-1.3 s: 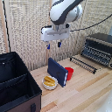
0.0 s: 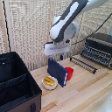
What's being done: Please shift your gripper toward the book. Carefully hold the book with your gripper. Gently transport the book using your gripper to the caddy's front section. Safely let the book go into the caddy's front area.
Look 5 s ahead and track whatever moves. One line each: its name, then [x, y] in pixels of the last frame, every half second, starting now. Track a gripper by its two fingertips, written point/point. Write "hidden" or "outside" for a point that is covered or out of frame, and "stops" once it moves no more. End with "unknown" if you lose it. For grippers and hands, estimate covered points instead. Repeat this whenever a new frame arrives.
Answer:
dark blue book: [58, 72] [58, 72] [57, 73] [57, 72] [57, 65] [56, 58] [57, 47] [59, 38] [57, 35] [54, 35] [49, 38]
gripper: [62, 59]/[53, 61] [62, 66]/[53, 68] [60, 67]/[52, 69] [57, 67]/[54, 68] [57, 64]/[55, 64] [57, 53]/[55, 53] [58, 42]/[55, 42] [61, 33]/[58, 33] [60, 30]/[57, 30] [58, 30]/[55, 30] [55, 31]/[53, 31]

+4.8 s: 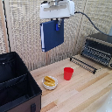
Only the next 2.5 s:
dark blue book: [52, 35] [43, 42] [34, 50] [25, 62] [15, 76] [9, 84]
gripper: [57, 30]/[54, 30] [51, 34]/[49, 34] [41, 42]/[39, 42] [30, 52]/[27, 52] [17, 66]/[14, 65] [10, 75]/[8, 74]

